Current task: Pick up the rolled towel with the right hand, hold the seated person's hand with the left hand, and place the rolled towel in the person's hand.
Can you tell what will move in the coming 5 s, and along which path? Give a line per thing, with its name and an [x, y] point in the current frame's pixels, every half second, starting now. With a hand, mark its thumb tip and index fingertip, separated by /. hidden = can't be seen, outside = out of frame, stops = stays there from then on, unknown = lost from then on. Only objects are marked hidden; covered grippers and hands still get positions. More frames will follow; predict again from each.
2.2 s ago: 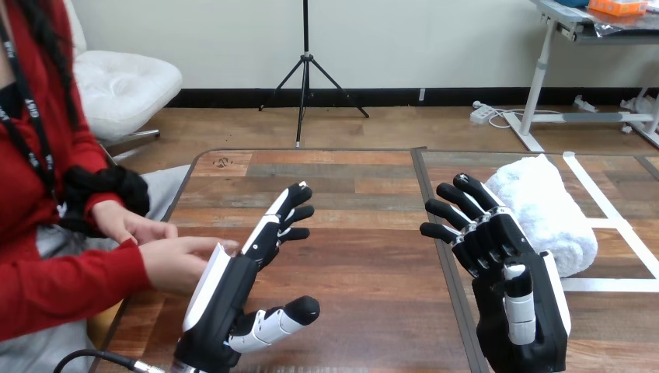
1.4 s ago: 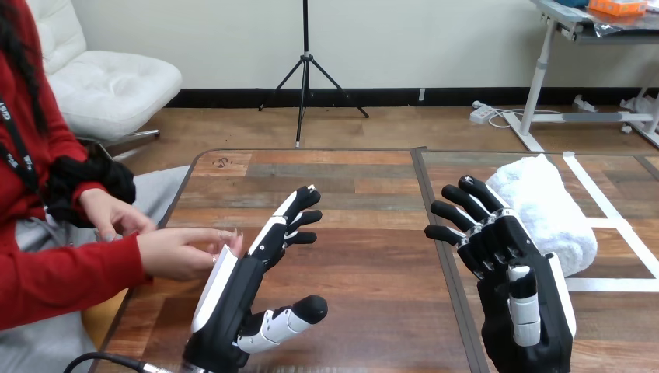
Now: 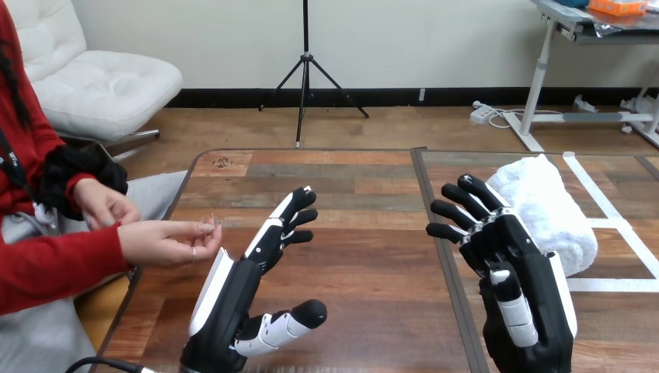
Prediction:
left robot hand: [323, 310]/[310, 189] [328, 313]/[316, 190] [333, 315]/[322, 192] [336, 318]/[326, 194] [337, 319]/[327, 195] [338, 319]/[327, 196] [338, 318]/[328, 196] [339, 318]/[328, 197] [340, 318]/[329, 198] [342, 319]/[331, 200] [343, 320]/[333, 201]
right robot hand: [498, 268]/[462, 178] [494, 262]/[473, 174] [490, 255]/[484, 164] [489, 246]/[497, 147] [501, 210]/[522, 116] [526, 166]/[561, 79] [536, 138]/[583, 62] [536, 118]/[594, 55] [537, 102]/[604, 52] [537, 110]/[606, 73] [527, 134]/[595, 110]
human hand on the left: [213, 227]/[220, 230] [207, 214]/[216, 213] [203, 205]/[213, 202] [201, 199]/[209, 200] [197, 207]/[203, 220] [211, 225]/[214, 245] [227, 234]/[226, 251] [236, 238]/[234, 255] [244, 243]/[241, 259] stops
human hand on the right: [111, 228]/[135, 219] [147, 204]/[163, 200] [168, 190]/[181, 189] [169, 192]/[183, 192] [166, 203]/[187, 202] [200, 199]/[202, 214] [236, 185]/[224, 209] [256, 179]/[248, 197] [271, 173]/[268, 189] stops

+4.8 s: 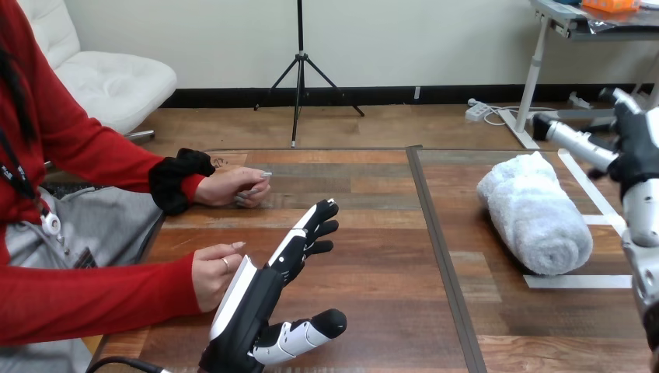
rolled white towel: [539, 215] [539, 215] [545, 215] [550, 214] [553, 214] [556, 213] [553, 212] [549, 214] [545, 217] [534, 223] [511, 228]
left robot hand: [343, 320]/[333, 201] [343, 320]/[334, 202] [344, 321]/[336, 202] [346, 325]/[339, 202] [347, 330]/[343, 204] [348, 335]/[346, 206] [342, 337]/[343, 207] [335, 337]/[337, 204] [328, 338]/[331, 201] [324, 341]/[327, 198] [321, 344]/[326, 197]
right robot hand: [534, 120]/[604, 93] [516, 155]/[582, 137] [511, 175]/[570, 165] [510, 182]/[569, 175] [508, 193]/[569, 182] [506, 204]/[569, 188] [503, 210]/[567, 195] [506, 220]/[566, 199] [510, 231]/[564, 203] [508, 238]/[554, 206] [492, 242]/[534, 211]

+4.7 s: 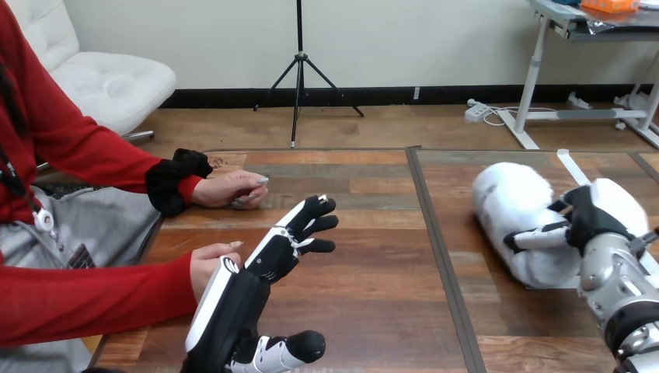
rolled white towel: [528, 226] [499, 230] [469, 234] [445, 237] [439, 235] [437, 222] [438, 203] [429, 200] [413, 209] [396, 209] [385, 203]
left robot hand: [322, 343]/[325, 197] [320, 345]/[326, 198] [319, 348]/[326, 199] [317, 349]/[326, 200] [315, 350]/[325, 201] [318, 352]/[330, 208] [325, 346]/[329, 211] [331, 343]/[311, 206] [332, 343]/[287, 198] [318, 336]/[267, 190] [299, 329]/[250, 183]
right robot hand: [507, 241]/[549, 207] [482, 243]/[523, 213] [458, 245]/[498, 219] [439, 247]/[478, 224] [442, 248]/[481, 225] [448, 242]/[486, 215] [452, 230]/[489, 194] [445, 232]/[481, 189] [431, 242]/[465, 195] [415, 245]/[449, 191] [404, 244]/[438, 182]

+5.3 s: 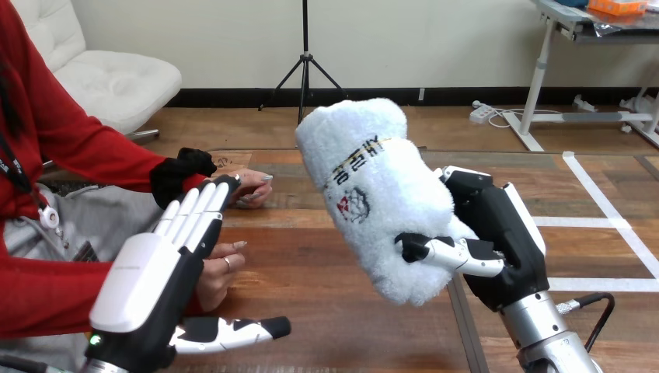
rolled white towel: [378, 200] [376, 208] [378, 213] [376, 205] [375, 200] [377, 197] [379, 194] [386, 191] [393, 190] [398, 192] [401, 192]
left robot hand: [288, 326]/[239, 178] [272, 322]/[229, 171] [254, 323]/[219, 174] [240, 323]/[210, 177] [223, 321]/[200, 180] [209, 328]/[192, 197] [196, 340]/[181, 218] [192, 344]/[177, 228] [189, 345]/[171, 235] [187, 339]/[163, 232] [187, 337]/[160, 231]
right robot hand: [397, 243]/[431, 176] [394, 251]/[428, 183] [395, 255]/[429, 187] [395, 251]/[429, 178] [396, 248]/[429, 173] [398, 247]/[432, 170] [402, 247]/[437, 167] [408, 249]/[443, 164] [415, 252]/[451, 162] [421, 258]/[457, 163] [426, 262]/[461, 163]

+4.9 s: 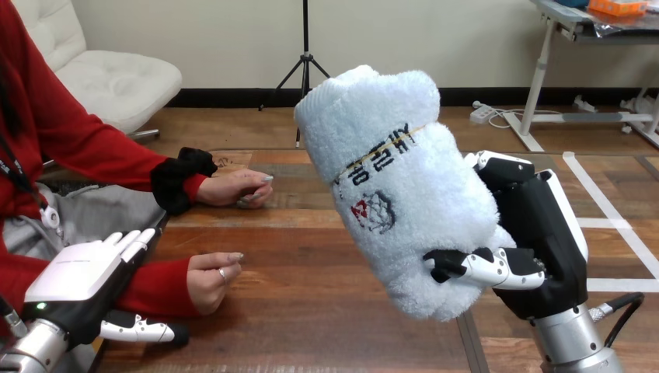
rolled white towel: [401, 192] [405, 192] [410, 189] [416, 183] [415, 183] [414, 184] [413, 184] [414, 184] [412, 186] [408, 190] [396, 199]
left robot hand: [186, 337]/[161, 231] [187, 335]/[158, 234] [188, 330]/[163, 240] [186, 326]/[166, 246] [184, 321]/[165, 249] [180, 316]/[164, 252] [173, 311]/[160, 255] [170, 309]/[157, 257] stops
right robot hand: [425, 262]/[460, 163] [429, 264]/[465, 162] [435, 262]/[473, 160] [440, 258]/[479, 158] [438, 257]/[478, 158] [437, 257]/[476, 159] [436, 257]/[475, 160] [437, 256]/[476, 160] [437, 256]/[474, 162] [435, 256]/[468, 165] [421, 258]/[454, 173]
human hand on the left: [243, 257]/[240, 268] [244, 257]/[241, 269] [245, 259]/[242, 270] [245, 256]/[242, 267] [252, 261]/[246, 272] [261, 267]/[253, 278] [269, 278]/[258, 287] [271, 283]/[258, 291] [271, 280]/[258, 289] [271, 275]/[259, 285] [270, 268]/[259, 280]

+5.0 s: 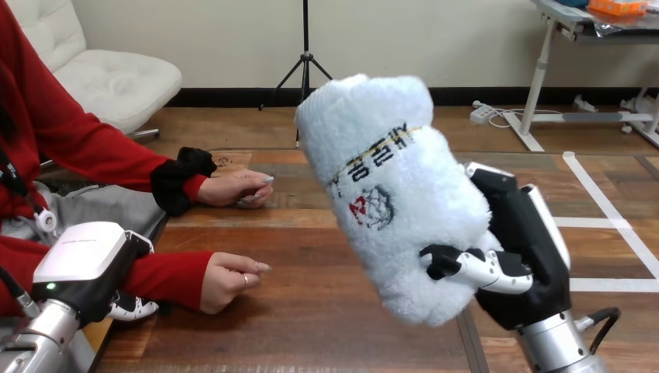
rolled white towel: [396, 199] [379, 208] [358, 212] [348, 223] [338, 234] [335, 264] [335, 279] [334, 289] stops
left robot hand: [166, 306]/[153, 256] [167, 306]/[155, 254] [173, 306]/[162, 252] [180, 308]/[171, 252] [186, 309]/[180, 252] [188, 312]/[183, 254] [189, 313]/[184, 256] [189, 313]/[185, 256] [191, 312]/[188, 256] [192, 314]/[190, 256] [190, 324]/[195, 262]
right robot hand: [421, 258]/[454, 173] [405, 258]/[436, 185] [378, 257]/[409, 190] [367, 261]/[396, 199] [355, 266]/[384, 208] [349, 290]/[377, 238] [348, 302]/[375, 253] [346, 309]/[373, 263] [343, 310]/[370, 263] stops
human hand on the left: [270, 268]/[259, 280] [270, 265]/[262, 278] [275, 265]/[267, 277] [279, 266]/[272, 279] [283, 267]/[277, 281] [284, 268]/[279, 282] [282, 271]/[279, 284] [282, 274]/[278, 286] [280, 275]/[275, 287] [282, 285]/[279, 297] [281, 306]/[282, 313]

